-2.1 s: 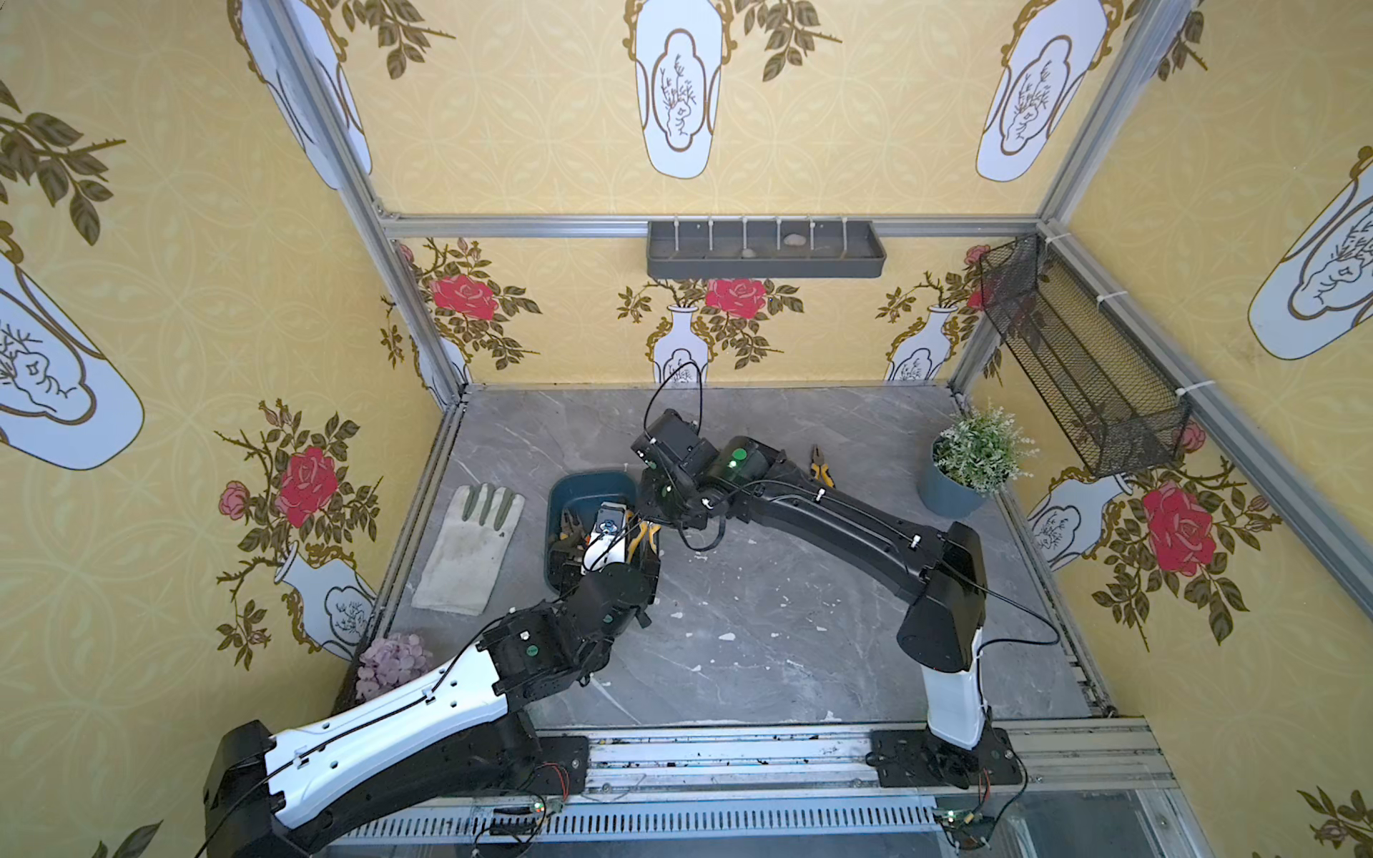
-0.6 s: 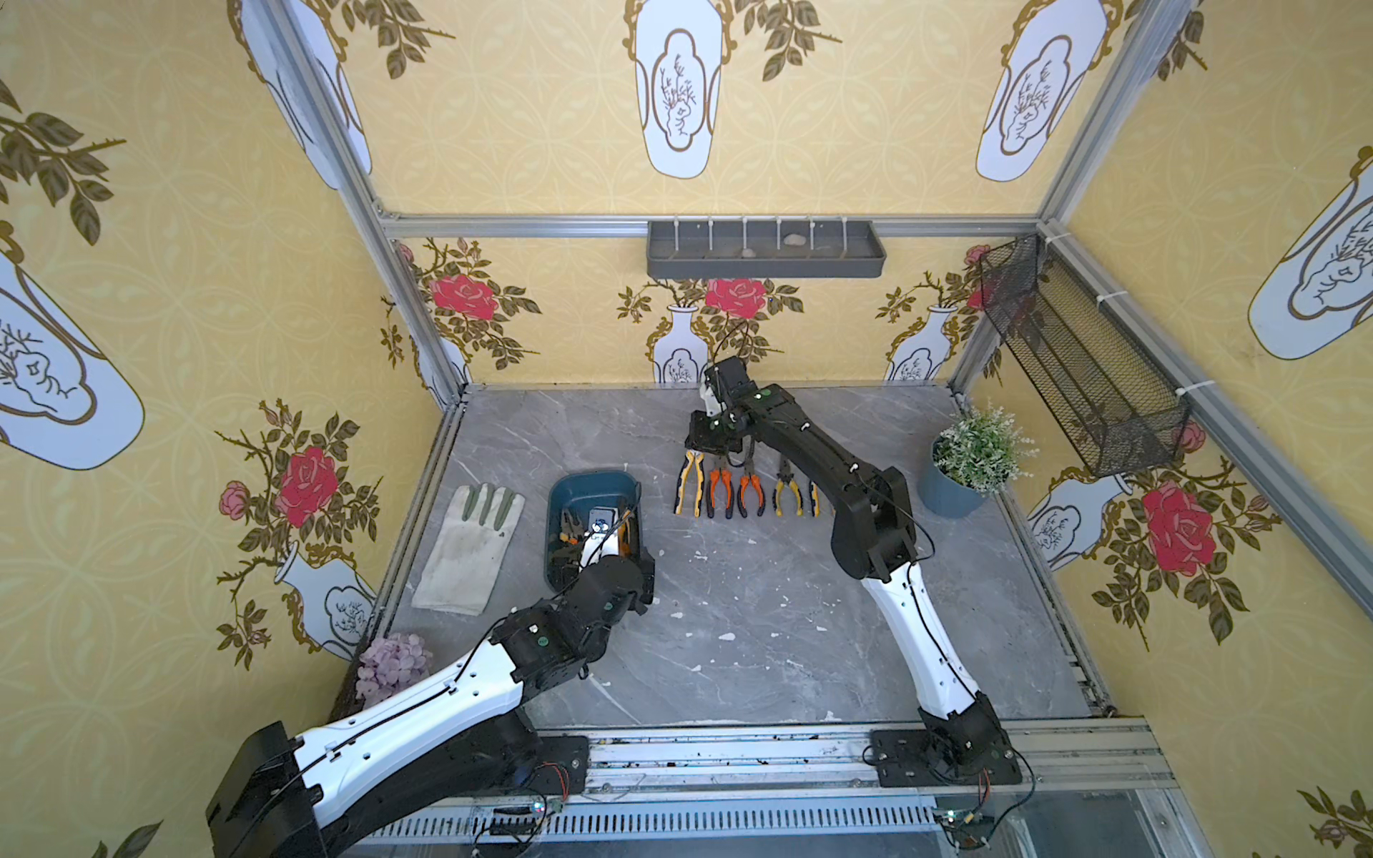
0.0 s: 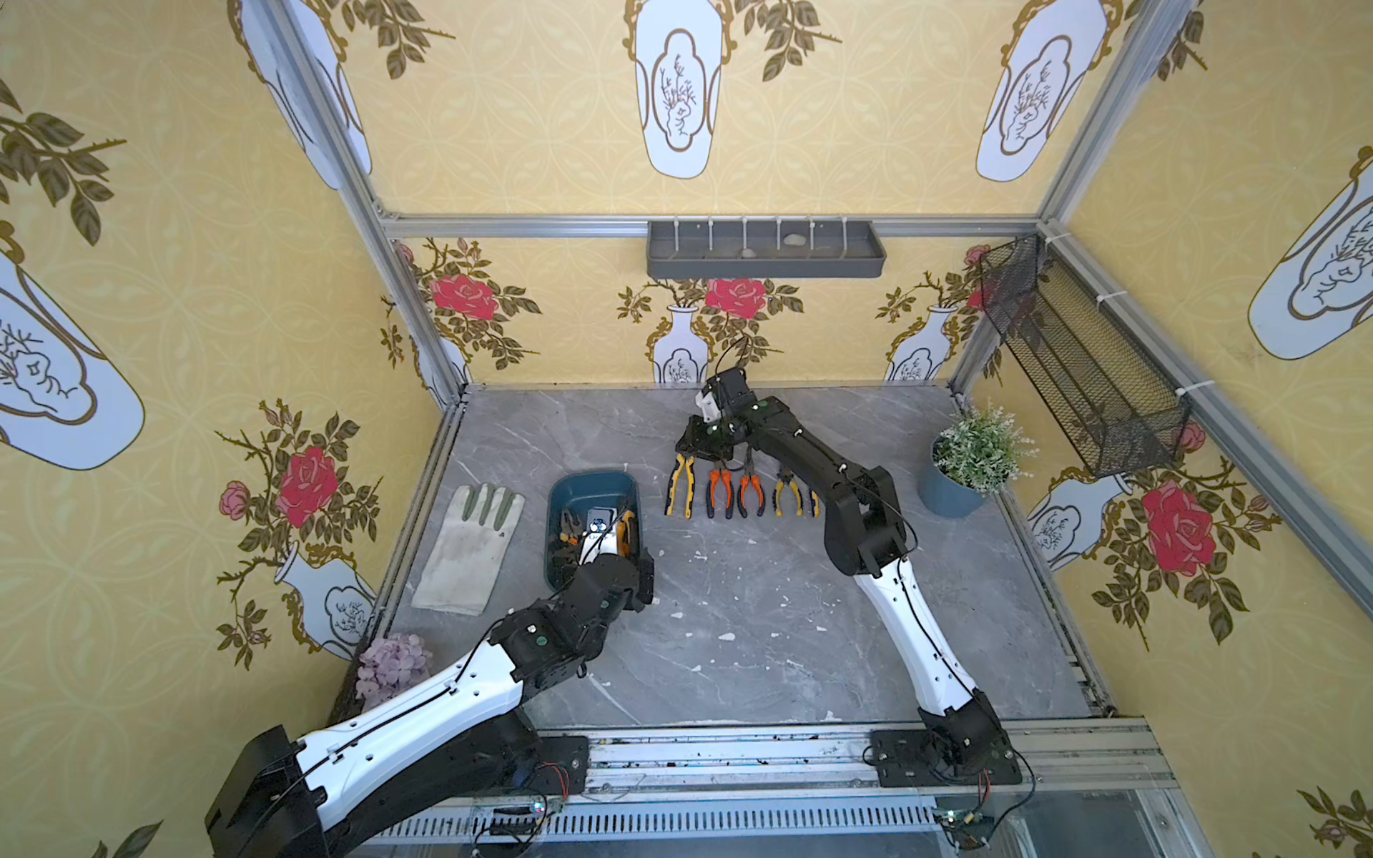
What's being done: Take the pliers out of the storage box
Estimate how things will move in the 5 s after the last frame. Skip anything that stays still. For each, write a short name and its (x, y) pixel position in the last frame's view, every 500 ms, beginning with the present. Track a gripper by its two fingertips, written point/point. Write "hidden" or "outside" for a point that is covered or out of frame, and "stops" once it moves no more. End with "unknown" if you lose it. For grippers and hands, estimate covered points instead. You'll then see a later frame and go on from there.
robot's left gripper: (586, 547)/(645, 551) (586, 548)/(645, 553) (590, 546)/(648, 550) (663, 488)/(664, 488) (664, 486)/(665, 486) (660, 499)/(661, 499) stops
robot's right gripper: (673, 443)/(681, 445) (677, 446)/(688, 449) (681, 450)/(692, 453) (706, 459)/(706, 459) (697, 466)/(698, 466) (696, 478)/(696, 478) stops

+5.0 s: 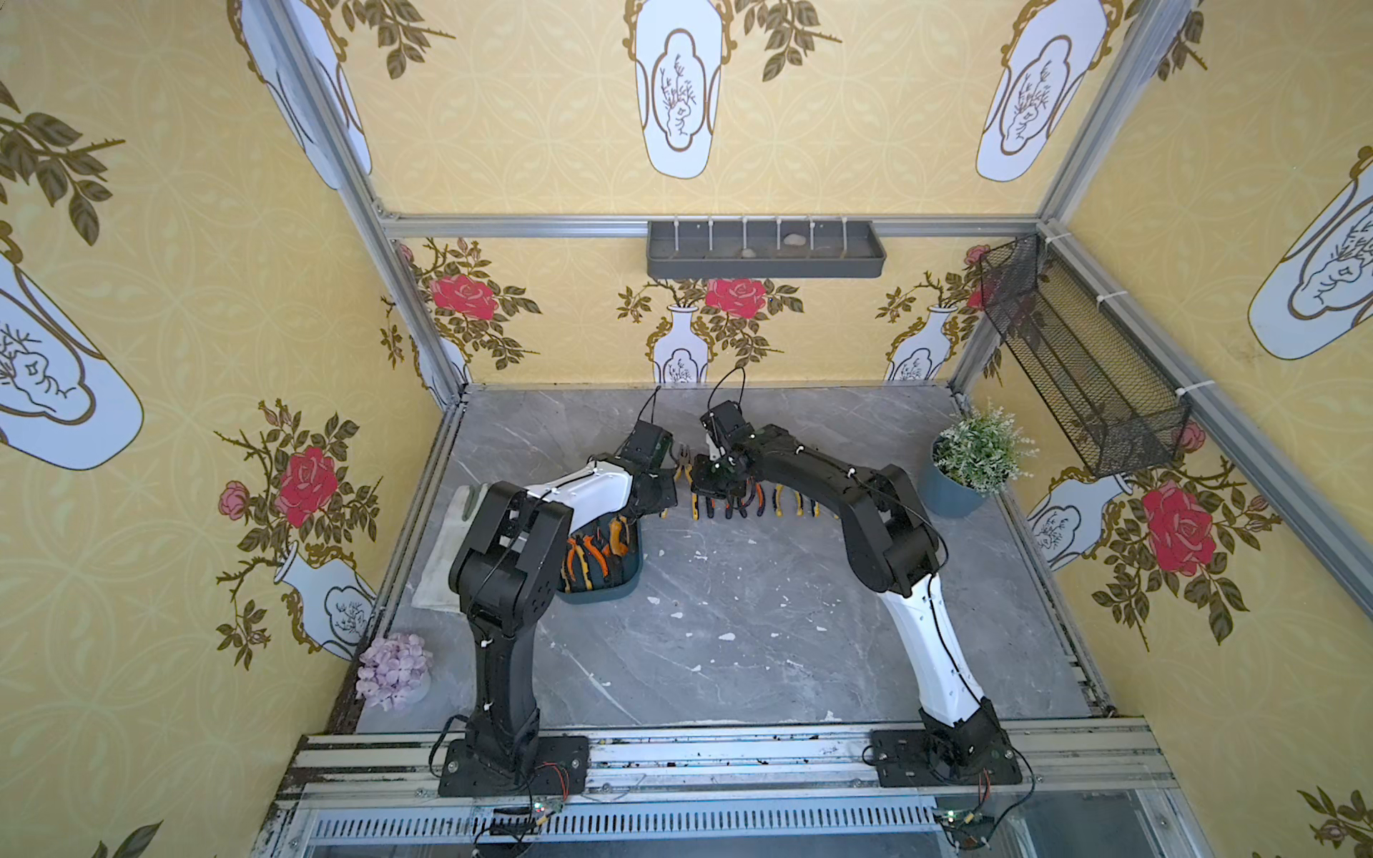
robot's left gripper: (657, 500)/(658, 500) (662, 500)/(663, 500) (663, 500)/(664, 500) (666, 501)/(666, 501) (665, 500)/(666, 500) (647, 478)/(647, 478) (617, 541)/(619, 541) (589, 543)/(641, 529) (599, 543)/(616, 538) (608, 541)/(623, 535) (619, 542)/(626, 538)
robot's right gripper: (692, 486)/(692, 486) (693, 488)/(694, 488) (694, 488)/(694, 488) (692, 490)/(692, 490) (691, 491)/(691, 491) (732, 465)/(732, 465) (763, 565)/(763, 565) stops

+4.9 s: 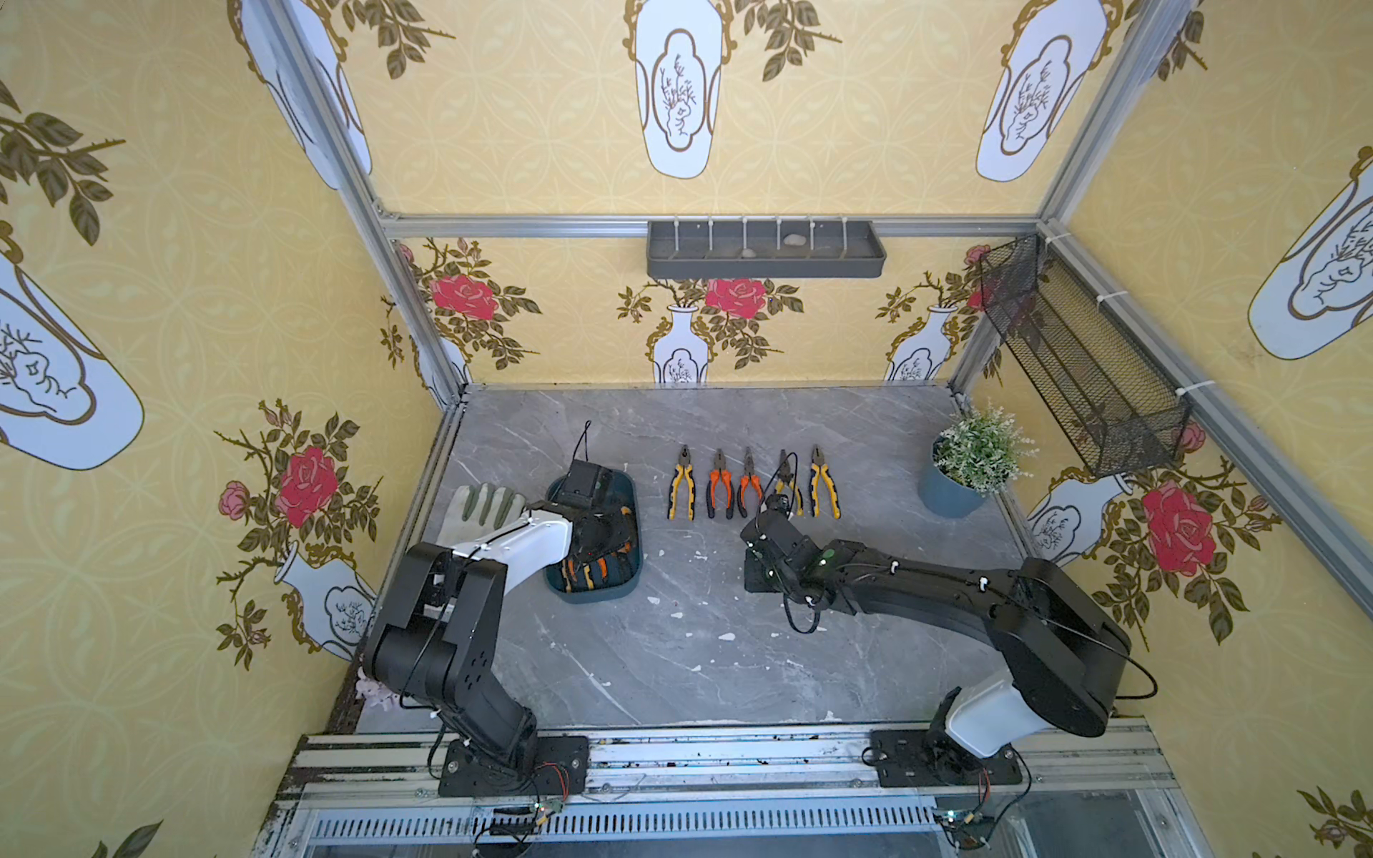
robot's left gripper: (616, 543)/(623, 539) (622, 558)/(638, 548) (638, 559)/(641, 557) (611, 569)/(617, 566) (577, 571)/(583, 569) (588, 560)/(594, 558) (603, 552)/(609, 551) (607, 566)/(618, 564) (599, 557)/(624, 553) (601, 551)/(624, 548) (610, 549)/(616, 548)

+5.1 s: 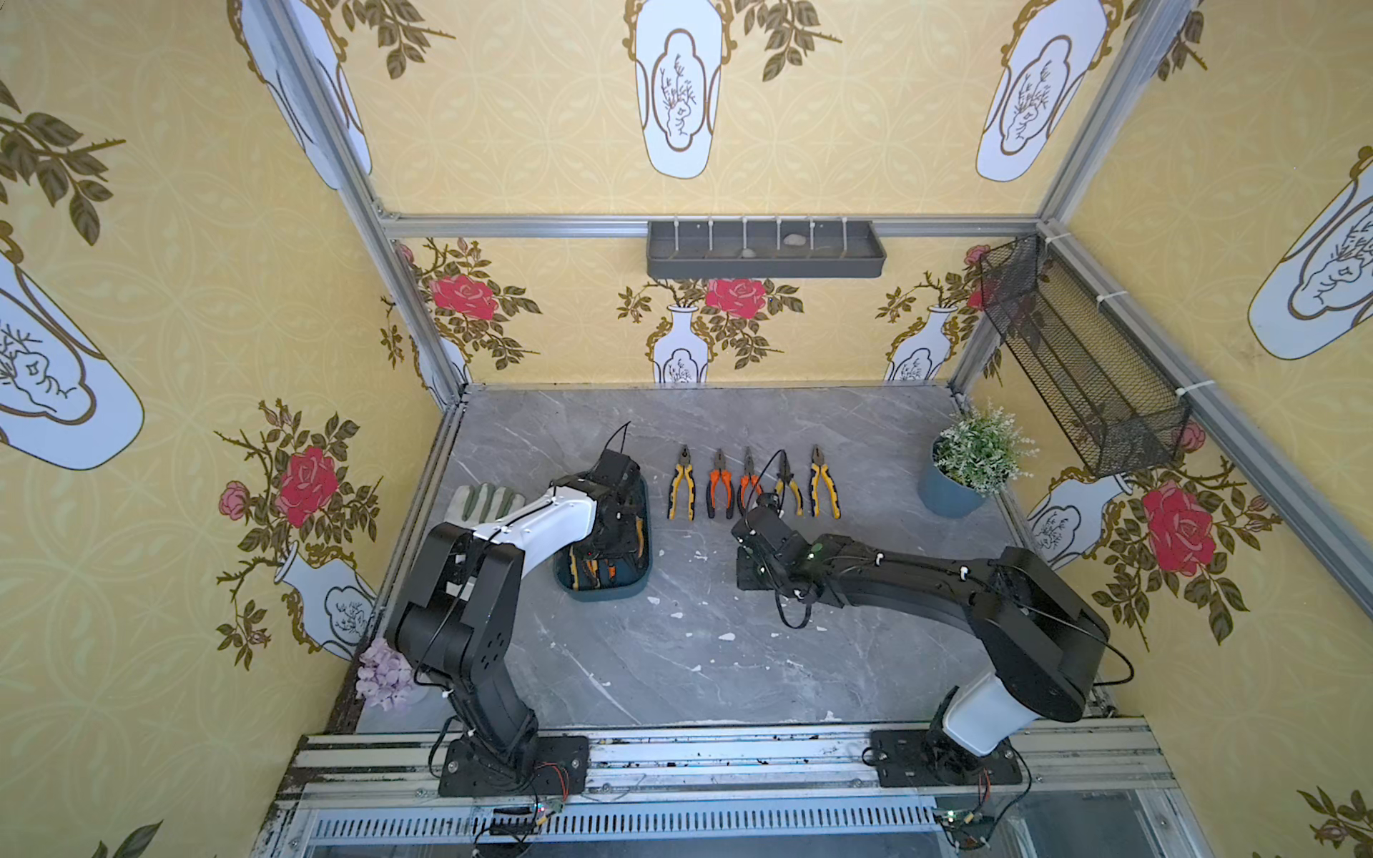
orange and grey pliers: (629, 536) (625, 534) (635, 538) (661, 550) (662, 549) (657, 548) stops
robot's left gripper: (611, 549)/(616, 549) (598, 546)/(605, 546) (608, 558)/(614, 558) (633, 558)/(640, 560) (628, 555)/(635, 557) (625, 554)/(633, 556) (624, 556)/(631, 558) (626, 561)/(633, 562) (634, 559)/(641, 561) (629, 558)/(636, 560) (618, 561)/(626, 563)
robot's right gripper: (745, 562)/(746, 562) (745, 564)/(746, 564) (730, 543)/(756, 542) (689, 500)/(723, 508) (679, 500)/(710, 511) (657, 500)/(684, 509) (658, 504)/(679, 510) (661, 511)/(679, 516) (670, 508)/(681, 512) (663, 512)/(677, 518) (652, 522)/(662, 527)

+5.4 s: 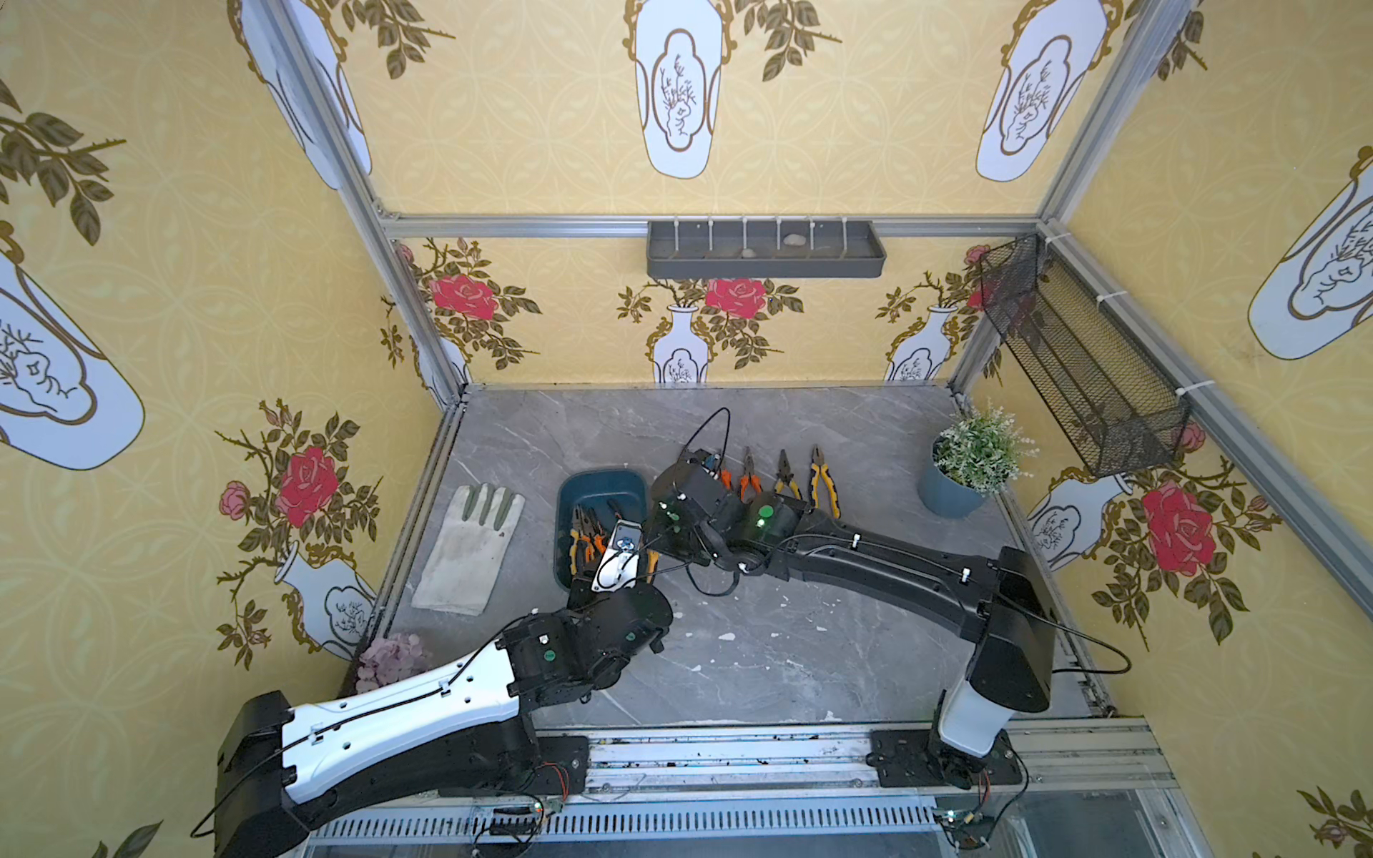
orange and grey pliers: (646, 551) (738, 536) (892, 571) (870, 572) (852, 576) (841, 579) stops
robot's left gripper: (607, 555)/(632, 561) (590, 553)/(642, 561) (590, 565)/(640, 571) (595, 562)/(645, 568) (593, 565)/(644, 570) (597, 569)/(647, 575) stops
robot's right gripper: (651, 526)/(659, 529) (749, 497)/(759, 500) (901, 532)/(913, 534) (869, 542)/(879, 543) (835, 541)/(844, 541) (826, 549)/(835, 550) stops

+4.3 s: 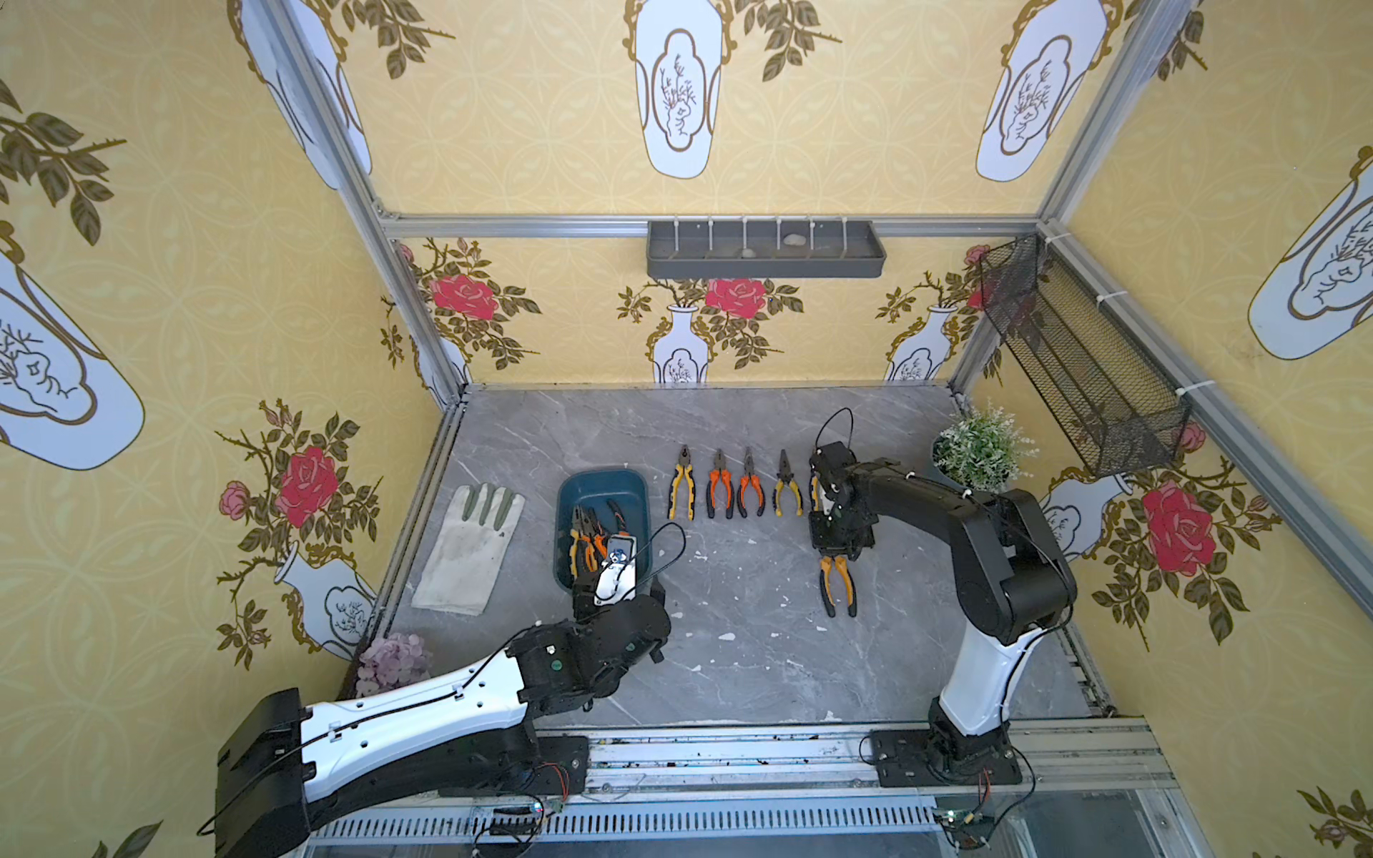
robot's left gripper: (605, 572)/(655, 578) (605, 572)/(656, 579) (605, 572)/(655, 579) (564, 559)/(607, 553) (577, 546)/(600, 540) (584, 553)/(602, 548) (583, 569)/(601, 565) (600, 561)/(602, 561) (588, 560)/(591, 559) (571, 572)/(575, 572) (551, 571)/(554, 570)
robot's right gripper: (818, 548)/(828, 548) (820, 544)/(830, 544) (817, 542)/(833, 541) (831, 487)/(853, 487) (752, 575)/(770, 572) (778, 558)/(795, 560) stops

